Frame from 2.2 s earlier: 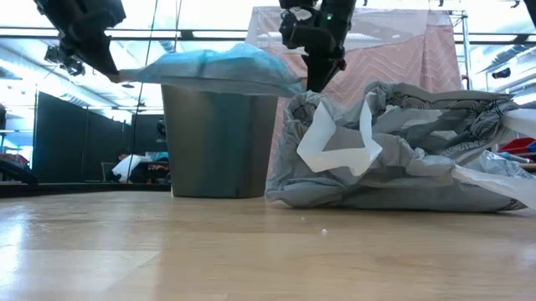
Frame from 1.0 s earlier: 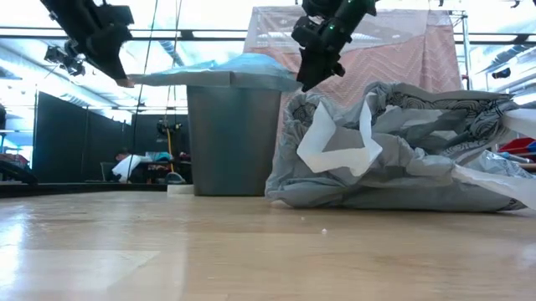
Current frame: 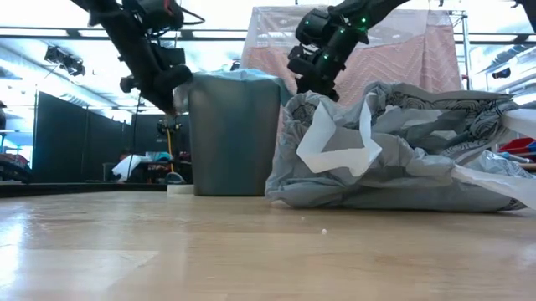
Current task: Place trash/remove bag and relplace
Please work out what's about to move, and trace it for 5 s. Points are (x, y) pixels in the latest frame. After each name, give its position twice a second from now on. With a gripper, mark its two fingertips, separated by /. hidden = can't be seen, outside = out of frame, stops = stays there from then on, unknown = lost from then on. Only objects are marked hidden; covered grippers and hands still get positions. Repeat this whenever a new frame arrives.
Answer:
dark gray trash bin: (234, 135) (236, 135) (237, 135) (238, 135) (239, 135) (240, 135) (240, 135) (240, 135) (242, 135) (246, 135) (247, 135)
light blue trash bag: (233, 90) (234, 91) (235, 92) (238, 92) (240, 91) (240, 91) (240, 91) (242, 86) (244, 85) (245, 89) (245, 90)
robot's left gripper: (175, 116)/(176, 116) (180, 135)/(180, 135) (176, 137)/(176, 137) (181, 135)/(181, 135) (183, 134)/(183, 134) (185, 130)/(185, 130) (186, 129)/(186, 129) (185, 130)/(186, 130) (185, 131)/(185, 131) (180, 133)/(180, 133) (178, 134)/(178, 134)
robot's right gripper: (293, 115)/(298, 118) (300, 125)/(304, 127) (303, 130)/(307, 132) (302, 89)/(305, 93) (284, 79)/(285, 79) (273, 65)/(274, 61) (277, 72)/(275, 66) (268, 74)/(268, 73) (276, 74)/(276, 74) (278, 86)/(278, 86) (283, 98)/(284, 97)

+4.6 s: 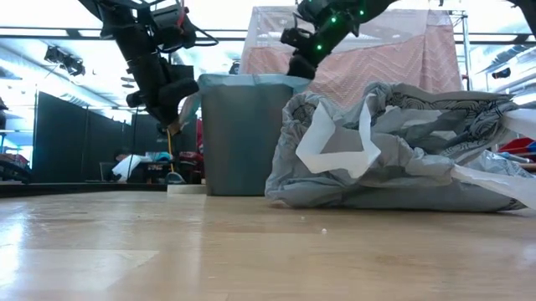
light blue trash bag: (245, 90) (246, 90) (248, 88) (250, 87) (252, 86) (252, 86) (253, 86) (253, 84) (254, 82) (253, 83) (251, 88)
robot's left gripper: (178, 134)/(178, 134) (177, 132)/(177, 132) (193, 102)/(193, 102) (182, 106)/(185, 105) (200, 89)/(202, 88) (201, 87)/(203, 86) (196, 91)/(198, 89) (204, 78)/(206, 76) (200, 63)/(202, 61) (200, 64)/(204, 60) (161, 86)/(170, 85)
robot's right gripper: (279, 88)/(279, 88) (279, 89)/(281, 88) (275, 80)/(277, 80) (275, 76)/(277, 75) (279, 41)/(281, 42) (261, 36)/(261, 38) (252, 61)/(252, 62) (254, 80)/(254, 80) (256, 95)/(256, 95) stops

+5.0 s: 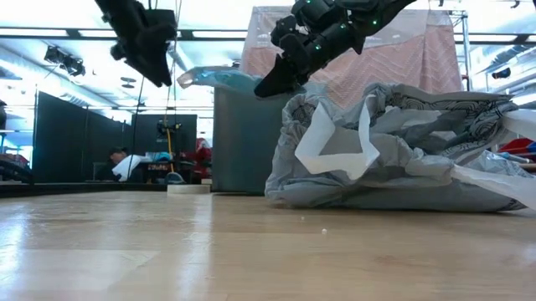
dark gray trash bin: (257, 134) (245, 135) (245, 135) (245, 135) (245, 135) (227, 130) (213, 121) (209, 116) stops
light blue trash bag: (252, 88) (241, 89) (241, 89) (241, 89) (241, 89) (226, 77) (213, 57) (209, 48) stops
robot's left gripper: (162, 86)/(171, 85) (178, 58)/(192, 56) (168, 61)/(182, 59) (187, 114)/(189, 113) (204, 132)/(205, 132) (228, 146)/(228, 146) (224, 175)/(224, 175) (199, 155)/(200, 154) (175, 32)/(175, 31) (158, 12)/(157, 6) (158, 11)/(156, 7)
robot's right gripper: (255, 93)/(257, 96) (256, 49)/(256, 54) (293, 36)/(294, 35) (303, 105)/(303, 105) (292, 132)/(292, 132) (266, 140)/(266, 140) (255, 153)/(255, 153) (276, 125)/(276, 125) (295, 4)/(294, 9) outside (273, 2)/(274, 3)

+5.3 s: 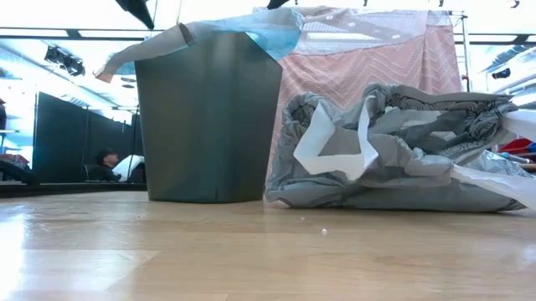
dark gray trash bin: (209, 116) (209, 116) (209, 116) (209, 116) (209, 116) (209, 116) (209, 116) (206, 115) (195, 112) (174, 106) (167, 103)
light blue trash bag: (209, 48) (209, 48) (209, 48) (209, 48) (209, 48) (211, 48) (212, 48) (212, 49) (203, 48) (190, 44) (182, 38)
robot's left gripper: (153, 29)/(152, 27) (150, 40)/(148, 39) (152, 42)/(150, 41) (161, 47)/(159, 48) (163, 52)/(162, 52) (183, 47)/(183, 47) (194, 59)/(194, 59) (193, 84)/(193, 84) (190, 98)/(190, 98) (165, 87)/(165, 87) (152, 61)/(152, 61)
robot's right gripper: (270, 9)/(270, 9) (269, 29)/(267, 28) (267, 38)/(265, 36) (268, 41)/(266, 39) (269, 41)/(269, 41) (270, 43)/(270, 43) (273, 53)/(273, 53) (281, 77)/(281, 77) (275, 86)/(275, 86) (275, 104)/(275, 104) (268, 86)/(269, 88)

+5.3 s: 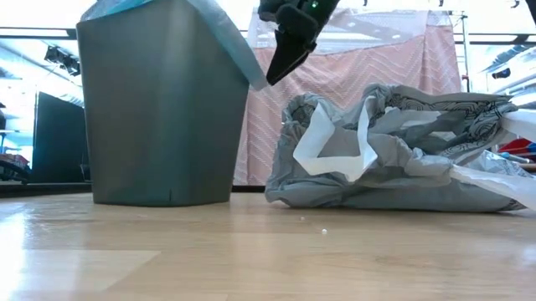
light blue trash bag: (177, 34) (174, 33) (179, 33) (185, 34) (186, 34) stops
robot's left gripper: (146, 68)/(146, 68) (141, 85)/(141, 85) (155, 75)/(155, 74) (148, 78)/(148, 78) (161, 73)/(161, 72) stops
robot's right gripper: (267, 81)/(269, 84) (272, 49)/(274, 54) outside outside (216, 25)/(222, 30) (208, 37)/(212, 44) (203, 53)/(207, 59) (209, 56)/(212, 60) (210, 60)/(213, 64) (199, 66)/(202, 71) (202, 58)/(202, 59)

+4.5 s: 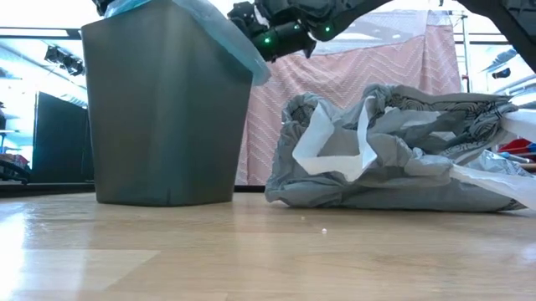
dark gray trash bin: (167, 102) (167, 102) (168, 101) (184, 98) (199, 94) stops
light blue trash bag: (188, 33) (189, 32) (196, 32) (204, 34) (210, 34) (206, 29) (207, 28) (210, 31) (211, 35) stops
robot's left gripper: (165, 71)/(165, 71) (164, 71)/(164, 71) (156, 96)/(156, 96) (162, 83)/(162, 82) (160, 72)/(160, 71) (142, 68)/(142, 67) (143, 50)/(142, 47) (136, 86)/(135, 83) (143, 76)/(143, 72) (154, 77)/(153, 74) (158, 57)/(157, 54)
robot's right gripper: (199, 66)/(202, 71) (202, 58)/(202, 59) (206, 73)/(206, 73) (217, 93)/(217, 93) (216, 88)/(217, 89) (216, 65)/(220, 71) (229, 46)/(234, 53) (237, 74)/(241, 81) (251, 86)/(255, 93) (258, 88)/(260, 97) (260, 77)/(261, 87)

